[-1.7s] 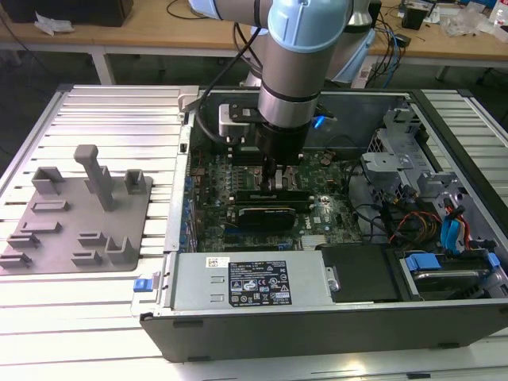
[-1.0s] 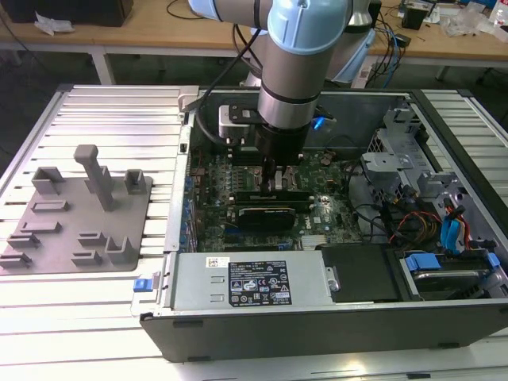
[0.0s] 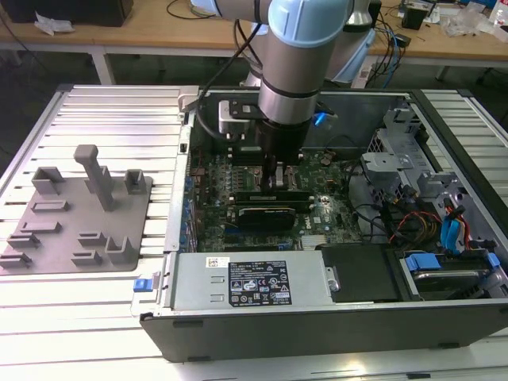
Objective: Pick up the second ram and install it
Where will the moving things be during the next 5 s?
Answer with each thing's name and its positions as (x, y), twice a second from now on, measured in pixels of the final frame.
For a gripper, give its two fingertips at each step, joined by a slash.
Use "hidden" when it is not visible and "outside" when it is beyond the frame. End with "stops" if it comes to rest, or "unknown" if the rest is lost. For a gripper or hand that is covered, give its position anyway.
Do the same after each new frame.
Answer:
gripper: (261, 200)/(262, 206) (265, 194)/(266, 200) (265, 195)/(266, 200) (266, 197)/(266, 197) (268, 198)/(268, 198) (271, 198)/(271, 198) (272, 198)/(272, 198) (272, 198)/(272, 198) (274, 198)/(274, 198) (289, 198)/(289, 198) (300, 197)/(300, 197)

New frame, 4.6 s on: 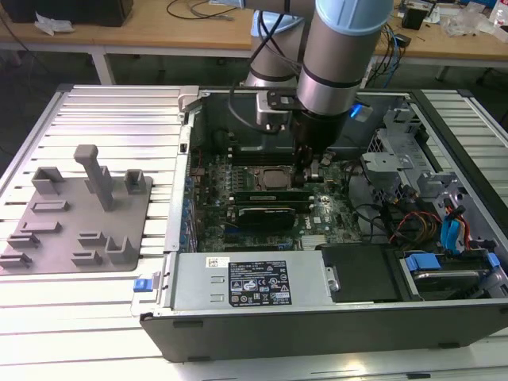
gripper: (293, 198)/(293, 198) (301, 197)/(301, 197) (302, 199)/(302, 199) (302, 201)/(302, 201) (301, 203)/(301, 203) (300, 204)/(300, 204) (300, 204)/(300, 204) (301, 203)/(301, 203) (301, 201)/(301, 201) (291, 201)/(291, 201) (274, 201)/(274, 201)

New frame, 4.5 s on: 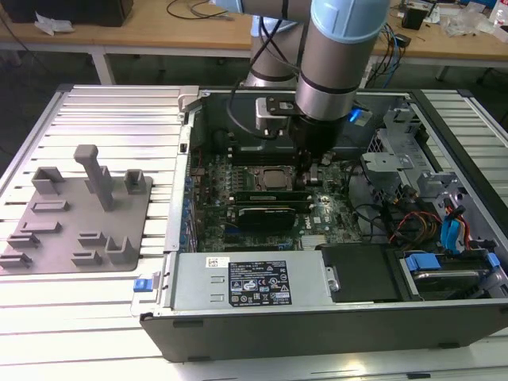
gripper: (291, 201)/(291, 201) (274, 201)/(274, 201) (257, 201)/(257, 201) (254, 201)/(254, 201) (254, 202)/(254, 202) (254, 203)/(254, 203) (254, 204)/(254, 204) (253, 205)/(253, 205) (253, 205)/(253, 205) (253, 203)/(253, 203) (253, 199)/(253, 199)

